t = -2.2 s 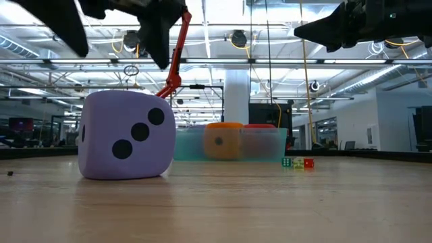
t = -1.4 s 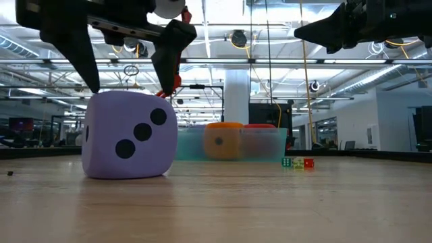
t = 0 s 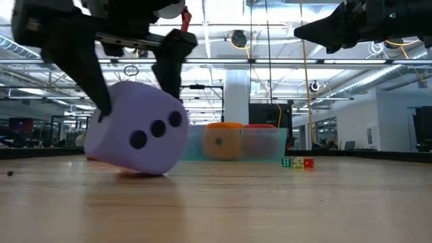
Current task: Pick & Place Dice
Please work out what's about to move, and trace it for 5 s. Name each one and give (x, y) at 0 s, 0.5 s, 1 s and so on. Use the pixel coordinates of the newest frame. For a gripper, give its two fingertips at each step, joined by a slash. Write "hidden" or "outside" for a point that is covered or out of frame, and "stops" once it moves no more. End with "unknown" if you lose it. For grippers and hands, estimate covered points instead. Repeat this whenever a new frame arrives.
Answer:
large purple foam die: (136, 128) (131, 131) (126, 134) (125, 135) (124, 135) (127, 131) (139, 112) (168, 84) (190, 90) (200, 111) (189, 114)
translucent teal plastic bin: (228, 144) (228, 144) (228, 144) (228, 144) (228, 144) (228, 144) (228, 144) (228, 144) (228, 144) (239, 144) (230, 144)
large orange foam die: (223, 141) (223, 141) (223, 141) (223, 141) (223, 141) (223, 141) (223, 141) (223, 141) (223, 141) (234, 141) (226, 141)
robot's left gripper: (163, 116)/(94, 122) (159, 76)/(86, 74) (163, 92)/(97, 77) (158, 116)/(86, 105) (159, 128)/(86, 127) (155, 155)/(86, 159) (164, 137)/(102, 142) (189, 77)/(158, 87) (201, 82)/(196, 90) (203, 115)/(197, 125) (191, 115)/(185, 123)

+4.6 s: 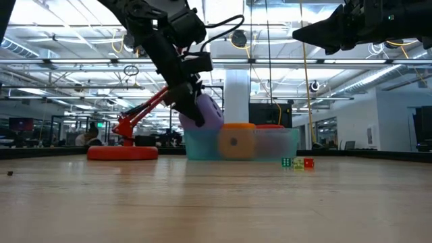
large purple foam die: (202, 115) (186, 113) (183, 115) (182, 114) (190, 111) (196, 108) (200, 109) (201, 109) (203, 107) stops
translucent teal plastic bin: (242, 144) (227, 144) (224, 144) (222, 144) (224, 144) (226, 144) (227, 144) (229, 144) stops
large orange foam die: (237, 141) (223, 140) (220, 140) (219, 140) (223, 140) (228, 140) (233, 140) (236, 140) stops
large red foam die: (269, 141) (259, 141) (256, 140) (256, 140) (257, 140) (259, 141) stops
robot's left gripper: (202, 118)/(196, 129) (191, 114)/(185, 121) (180, 120)/(171, 126) (192, 113)/(183, 121) (199, 110)/(190, 117) (204, 107)/(196, 114) (208, 106)/(199, 112) (210, 105)/(200, 111) (210, 100)/(200, 106) (209, 91)/(200, 97) (207, 91)/(199, 97)
robot's right gripper: (291, 38)/(291, 38) (291, 37)/(291, 37) (291, 37)/(291, 37) (283, 50)/(283, 50) (229, 72)/(230, 72) (200, 80)/(200, 80) (200, 94)/(200, 94) (203, 103)/(203, 103) (204, 106)/(204, 106) (205, 111)/(205, 111) (206, 111)/(206, 111)

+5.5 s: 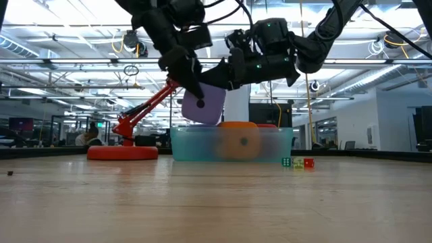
large purple foam die: (204, 103) (206, 104) (208, 104) (207, 105) (206, 109) (207, 113) (210, 114) (210, 115) (211, 114) (213, 113) (216, 112)
translucent teal plastic bin: (232, 144) (233, 144) (235, 144) (236, 144) (236, 144) (238, 144) (240, 144) (241, 144) (243, 144) (244, 144) (247, 144)
large orange foam die: (238, 140) (239, 140) (240, 140) (241, 140) (243, 140) (245, 141) (248, 141) (249, 141) (251, 141) (252, 141) (255, 140)
large red foam die: (261, 141) (262, 141) (263, 141) (263, 141) (264, 141) (265, 141) (267, 141) stops
robot's left gripper: (209, 91)/(204, 93) (210, 95)/(209, 92) (212, 94)/(210, 92) (211, 93)/(210, 92) (209, 99)/(207, 102) (210, 101)/(207, 106) (216, 98)/(212, 103) (216, 97)/(212, 100) (216, 102)/(213, 104) (215, 104)/(213, 103) (220, 100)/(216, 100)
robot's right gripper: (206, 112)/(206, 112) (206, 114)/(206, 114) (207, 115)/(207, 115) (208, 117)/(208, 117) (205, 109)/(205, 109) (199, 91)/(199, 91) (206, 105)/(206, 105) (206, 106)/(206, 106) (214, 81)/(214, 81) (224, 90)/(224, 90) (221, 85)/(221, 85)

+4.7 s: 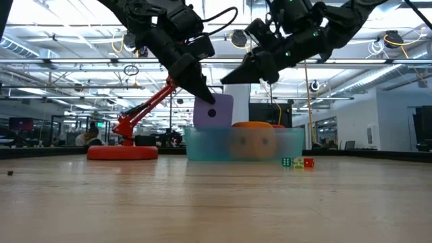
large purple foam die: (213, 113) (217, 111) (214, 114) (209, 112) (201, 94) (202, 98) (205, 106) (209, 114) stops
robot's left gripper: (217, 103)/(214, 102) (221, 99)/(217, 100) (219, 101)/(216, 102) (219, 95)/(217, 95) (223, 86)/(221, 84) (219, 90)/(217, 88) (220, 91)/(217, 89) (228, 81)/(226, 76) (189, 35)/(185, 30) (133, 2)/outside (112, 21)/(112, 21)
robot's right gripper: (221, 84)/(221, 84) (217, 87)/(217, 87) (216, 104)/(216, 104) (218, 107)/(218, 107) (220, 112)/(220, 112) (223, 104)/(223, 104) (223, 81)/(223, 81) (221, 81)/(221, 81) (234, 54)/(234, 54) (282, 3)/(282, 3) (291, 39)/(291, 39)

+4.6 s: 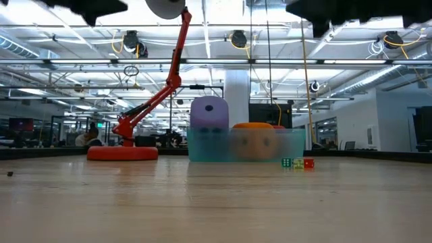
robot's left gripper: (129, 7)/(128, 6) (108, 22)/(108, 22) (106, 39)/(105, 39) (112, 64)/(111, 64) (113, 59)/(113, 58) stops
robot's right gripper: (285, 9)/(285, 9) (292, 39)/(292, 39) (292, 45)/(292, 45) (292, 84)/(292, 84) (295, 121)/(290, 119) (317, 147)/(308, 140) (307, 152)/(306, 150) (302, 162)/(298, 157) (305, 163)/(299, 157) (301, 164)/(297, 159) (300, 163)/(296, 159)

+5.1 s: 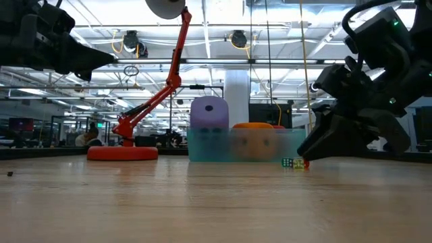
small red die: (304, 163) (304, 163) (303, 163) (302, 163) (301, 163) (302, 163) (304, 163) (306, 163) (300, 154) (274, 90) (277, 84)
robot's right gripper: (298, 161)/(294, 157) (300, 165)/(296, 161) (300, 166)/(296, 163) (296, 164)/(293, 161) (291, 171)/(289, 169) (299, 181)/(297, 178) (306, 170)/(303, 168) (305, 170)/(301, 167) (296, 159)/(295, 159) (272, 98)/(272, 98) (277, 86)/(278, 86)

